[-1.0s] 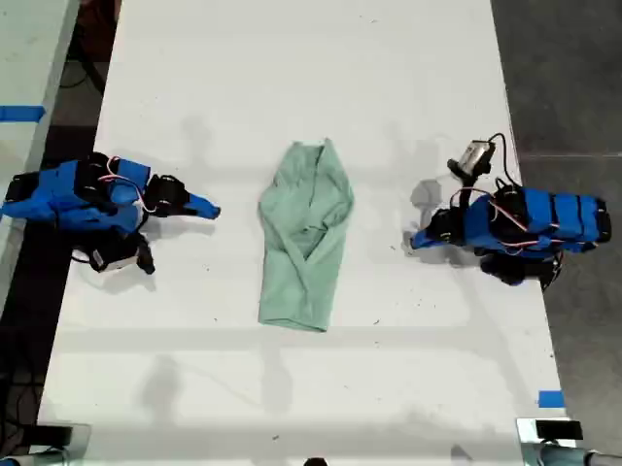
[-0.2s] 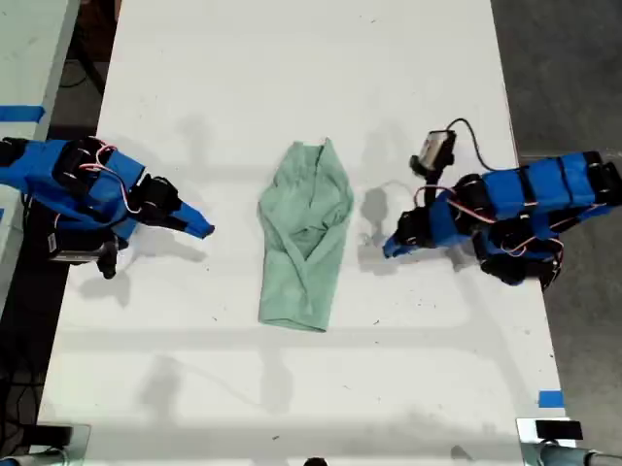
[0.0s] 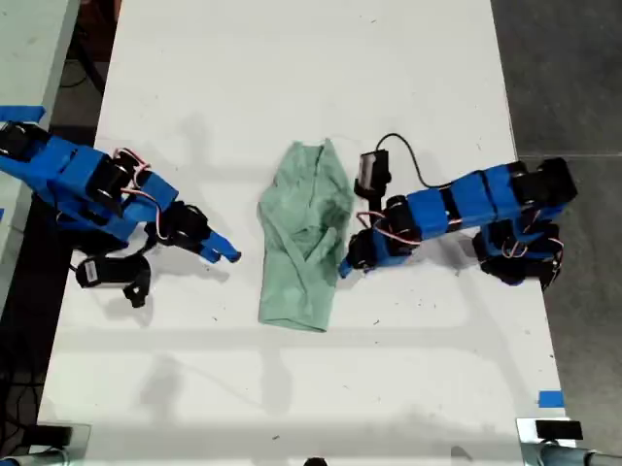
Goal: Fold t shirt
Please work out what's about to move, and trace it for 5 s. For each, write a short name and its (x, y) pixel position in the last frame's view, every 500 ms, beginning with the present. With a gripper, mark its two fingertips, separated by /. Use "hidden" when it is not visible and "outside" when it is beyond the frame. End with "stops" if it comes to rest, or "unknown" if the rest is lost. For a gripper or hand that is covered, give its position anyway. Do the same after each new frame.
light green t-shirt: (304, 234) (304, 234) (305, 237) (305, 245) (308, 242) (315, 209) stops
robot's left gripper: (222, 261)/(232, 260) (261, 299)/(277, 306) (275, 310)/(279, 312) (275, 317)/(276, 318) (278, 308)/(278, 308) (305, 196)/(309, 194) (272, 143)/(287, 136) (221, 169)/(221, 169) (205, 241)/(205, 241) (208, 242)/(212, 241) (208, 242)/(213, 240)
robot's right gripper: (357, 266)/(372, 266) (335, 290)/(354, 286) (327, 302)/(334, 301) (341, 306)/(341, 306) (336, 294)/(337, 294) (348, 180)/(354, 183) (415, 144)/(436, 162) (435, 182)/(437, 183) (411, 246)/(411, 246) (412, 240)/(412, 240) (412, 241)/(412, 241)

